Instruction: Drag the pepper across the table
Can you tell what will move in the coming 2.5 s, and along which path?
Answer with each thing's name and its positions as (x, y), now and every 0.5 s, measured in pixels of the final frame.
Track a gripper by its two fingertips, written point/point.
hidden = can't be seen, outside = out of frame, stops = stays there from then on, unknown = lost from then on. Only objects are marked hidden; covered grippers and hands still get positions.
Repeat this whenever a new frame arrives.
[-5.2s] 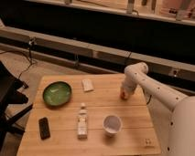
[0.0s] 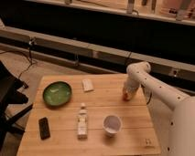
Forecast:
small red pepper: (126, 97) (126, 97) (126, 97) (127, 97) (129, 97) (132, 98)
robot's right gripper: (126, 97)/(125, 96) (126, 97)/(125, 96) (127, 97)/(125, 96) (128, 98)/(127, 96) (130, 98)/(129, 97) (133, 99)/(132, 98)

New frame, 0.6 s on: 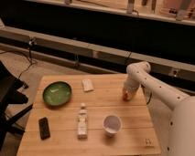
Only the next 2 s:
small red pepper: (126, 97) (126, 97) (127, 97) (130, 97) (133, 98)
robot's right gripper: (126, 97)/(125, 96) (127, 97)/(126, 96) (128, 98)/(127, 97) (130, 98)/(129, 97) (134, 100)/(132, 98)

